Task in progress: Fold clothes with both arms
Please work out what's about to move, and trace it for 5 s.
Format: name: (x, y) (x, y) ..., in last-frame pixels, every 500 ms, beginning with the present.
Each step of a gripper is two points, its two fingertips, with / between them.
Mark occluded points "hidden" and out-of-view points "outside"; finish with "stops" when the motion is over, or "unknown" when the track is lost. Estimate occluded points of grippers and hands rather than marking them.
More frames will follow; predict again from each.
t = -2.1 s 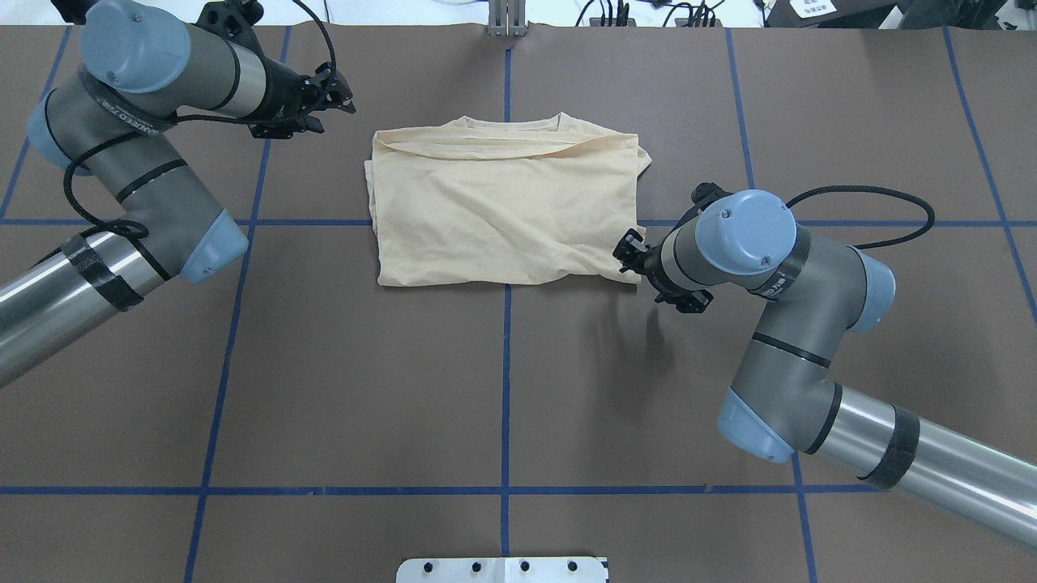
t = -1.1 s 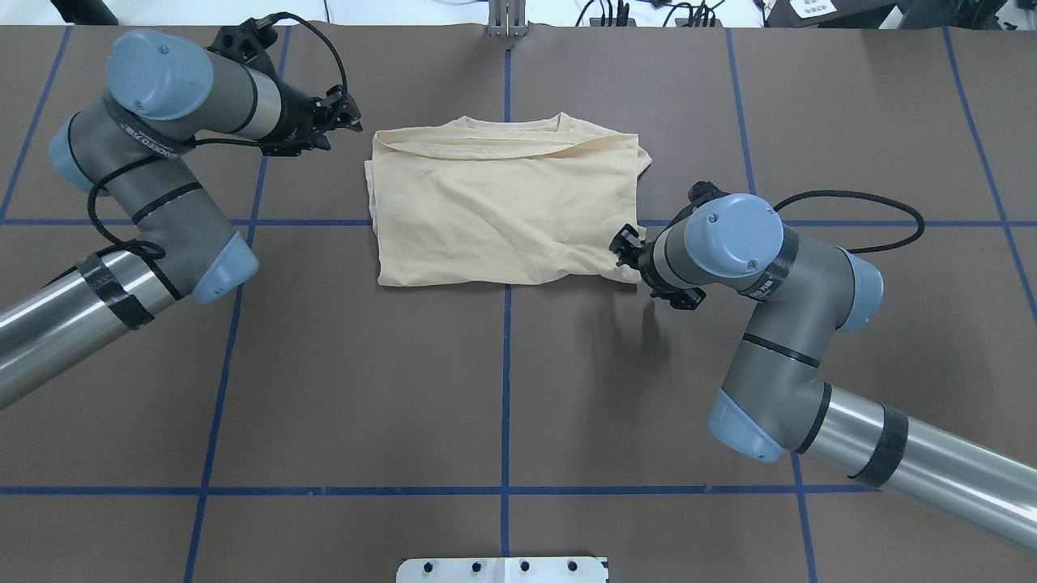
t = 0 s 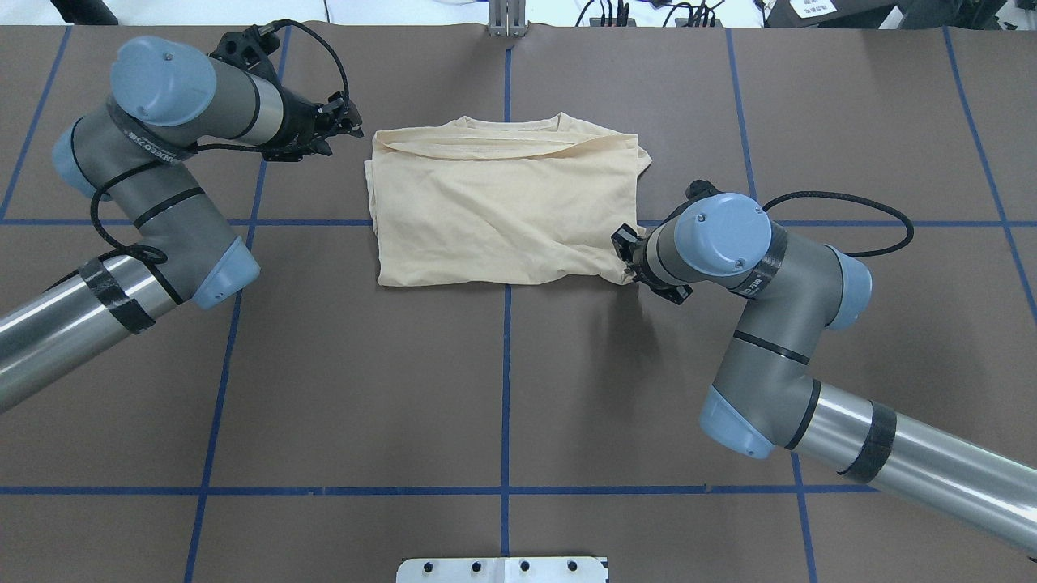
cream T-shirt: (506, 204) (525, 235) (544, 267) (553, 295) (559, 322) (565, 349) (567, 356) (567, 356) (567, 356) (565, 355) (550, 341)
robot's left gripper: (331, 149)/(360, 132) (333, 148)/(361, 132) (338, 146)/(367, 129) (351, 161)/(381, 143) (369, 227)/(404, 204) (391, 301)/(429, 278) (401, 325)/(439, 304) (404, 334)/(438, 315) (404, 325)/(434, 310) (409, 313)/(420, 307) (401, 264)/(402, 264)
robot's right gripper: (628, 266)/(639, 277) (631, 271)/(631, 272) (647, 347)/(647, 347) (639, 522)/(641, 524) (623, 513)/(665, 544) (622, 381)/(681, 432) (648, 292)/(707, 338) (646, 280)/(703, 323) stops

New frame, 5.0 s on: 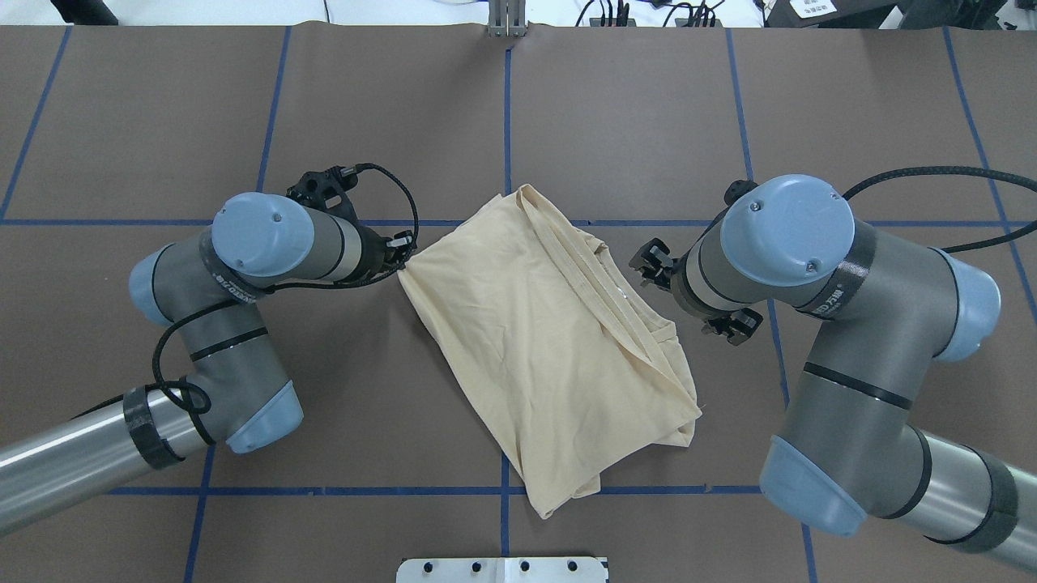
cream T-shirt: (551, 342) (516, 313) (494, 280) (494, 280) (494, 280) (494, 280) (494, 280) (494, 280) (494, 280) (504, 291) (518, 310)
robot's left gripper: (401, 265)/(402, 265) (409, 179)/(410, 179) (419, 135)/(421, 134) (372, 117)/(403, 103) (343, 126)/(374, 112) (341, 127)/(373, 113) (340, 127)/(373, 113) (339, 128)/(372, 114) (339, 128)/(371, 114) (337, 160)/(368, 143) (377, 287)/(407, 263)
robot's right gripper: (648, 283)/(704, 325) (649, 283)/(704, 325) (648, 285)/(703, 327) (612, 304)/(666, 346) (547, 354)/(592, 399) (541, 369)/(582, 416) (543, 371)/(580, 414) (548, 380)/(568, 404) (556, 391)/(557, 392) (581, 395)/(582, 396) (606, 419)/(607, 421)

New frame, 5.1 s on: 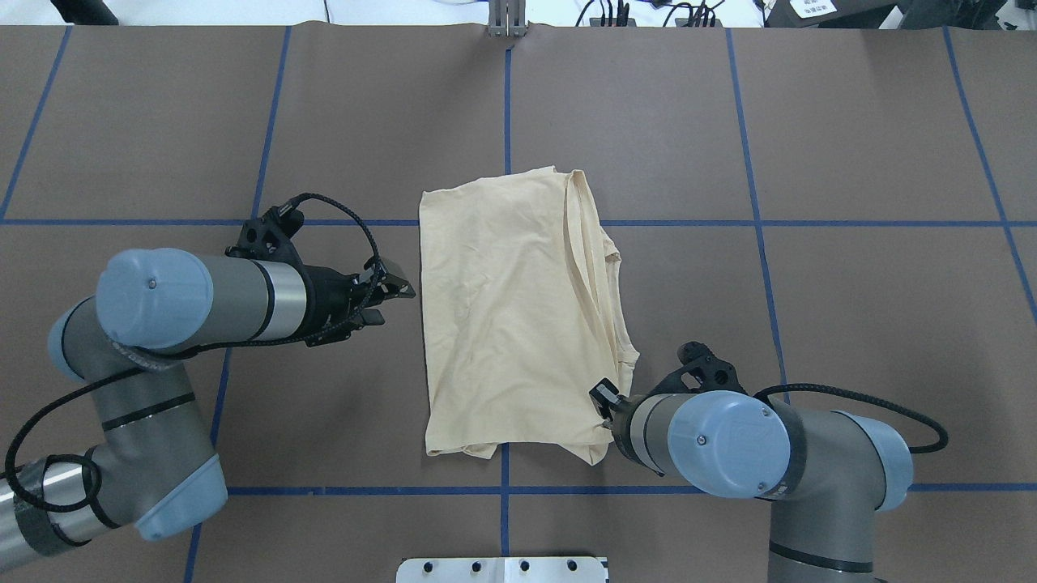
cream T-shirt: (522, 316) (524, 320) (525, 322) (525, 322) (525, 322) (525, 322) (526, 324) (526, 320) (525, 317) (525, 306) (517, 283)
robot's left gripper: (383, 314)/(412, 289) (397, 375)/(420, 344) (413, 410)/(434, 378) (422, 451)/(443, 421) (429, 466)/(448, 440) (438, 458)/(443, 450) (443, 455)/(443, 455) (429, 484)/(429, 484) (421, 424)/(421, 424) (413, 270)/(413, 270) (406, 220)/(406, 220)
robot's right gripper: (610, 422)/(611, 424) (618, 427)/(619, 428) (619, 427)/(620, 429) (617, 427)/(619, 428) (618, 427)/(619, 428) (618, 427)/(619, 428) (618, 427)/(619, 428) (633, 436)/(634, 438) (622, 384)/(623, 385) (597, 263)/(598, 264) (577, 210)/(578, 211)

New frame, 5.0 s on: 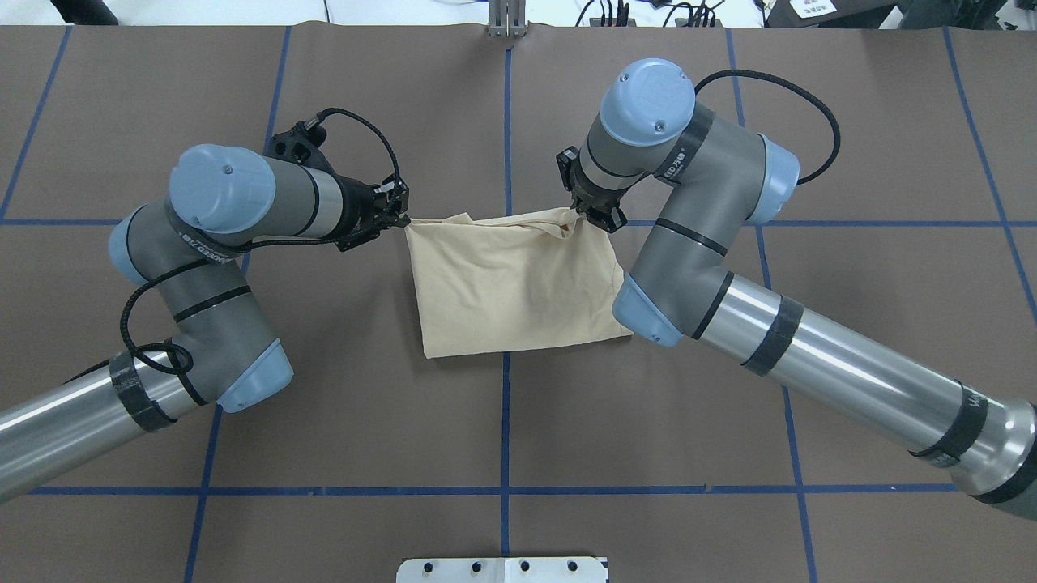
robot's left gripper: (406, 220)/(406, 220) (397, 212)/(407, 203) (373, 182)/(402, 159) (267, 154)/(300, 147) (62, 94)/(100, 108) outside outside outside outside outside outside
robot's right gripper: (578, 210)/(578, 212) (569, 185)/(578, 196) (591, 118)/(628, 157) (711, 72)/(759, 105) (893, 70)/(952, 79) (1026, 104)/outside outside outside outside outside outside

